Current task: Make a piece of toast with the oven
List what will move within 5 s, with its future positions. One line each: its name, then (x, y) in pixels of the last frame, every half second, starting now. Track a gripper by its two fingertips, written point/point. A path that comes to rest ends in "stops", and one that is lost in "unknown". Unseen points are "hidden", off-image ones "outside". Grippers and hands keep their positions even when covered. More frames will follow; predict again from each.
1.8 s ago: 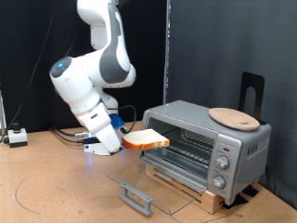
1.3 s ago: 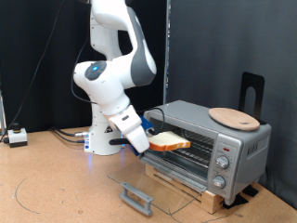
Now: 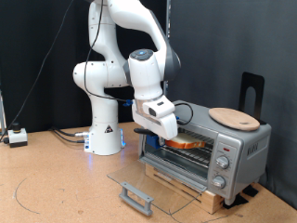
black spatula with blue grip block: (160, 140) (151, 140) (146, 139) (151, 138) (145, 140) (130, 138) (128, 129) (130, 116) (137, 101) (153, 97) (167, 95)
gripper: (160, 143)/(153, 139) (153, 144)/(146, 140) (145, 143)/(139, 139) (152, 142)/(145, 138) (148, 143)/(140, 139) (130, 143)/(125, 138) (122, 142)/(118, 138) (130, 118)/(126, 115) (134, 106)/(129, 104) (156, 100)/(148, 97) (172, 96)/(163, 94)

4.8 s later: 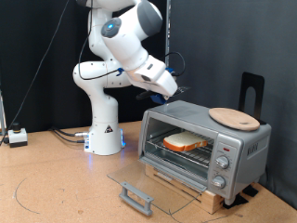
black spatula with blue grip block: (162, 95) (175, 94) (176, 98) (178, 102) (180, 105) stops
gripper: (165, 98)/(157, 95) (179, 96)/(171, 93) (180, 101)/(172, 98) (186, 101)/(174, 97) (189, 87)/(173, 85) (187, 81)/(172, 80) (170, 84)/(158, 82) (160, 83)/(148, 81) (136, 86)/(128, 84) (119, 91)/(113, 88) (117, 103)/(123, 93)

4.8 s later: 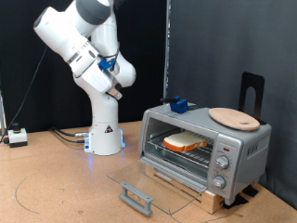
gripper: (120, 97)/(120, 89) (119, 102)/(124, 87) (115, 101)/(123, 79) (105, 106)/(114, 81) (98, 117)/(108, 91) (87, 142)/(99, 116) (84, 150)/(95, 124) (85, 169)/(95, 144) (87, 173)/(97, 149) (94, 185)/(104, 161) (109, 183)/(117, 160)

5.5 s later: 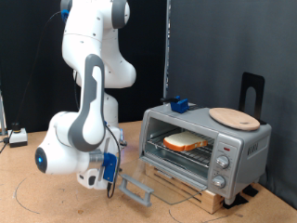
glass oven door with gray handle: (155, 181) (159, 166) (168, 155) (176, 148) (178, 147) stops
gripper: (120, 169)/(125, 146) (125, 150)/(126, 126) (134, 136)/(133, 112) (144, 126)/(144, 103) (141, 125)/(144, 102) (128, 133)/(134, 110) (146, 135)/(148, 110) (155, 143)/(159, 117) (167, 157)/(172, 131) (172, 156)/(175, 129) (179, 182)/(184, 154)

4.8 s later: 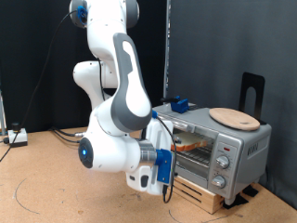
gripper: (175, 172)/(179, 144) (181, 184)/(186, 155) (187, 200)/(193, 172) (206, 203)/(210, 175) (211, 198)/(215, 170) (216, 196)/(219, 169) (217, 187)/(218, 176) (217, 184)/(217, 181) (217, 184)/(217, 180) (217, 186)/(216, 181) (209, 194)/(208, 178)

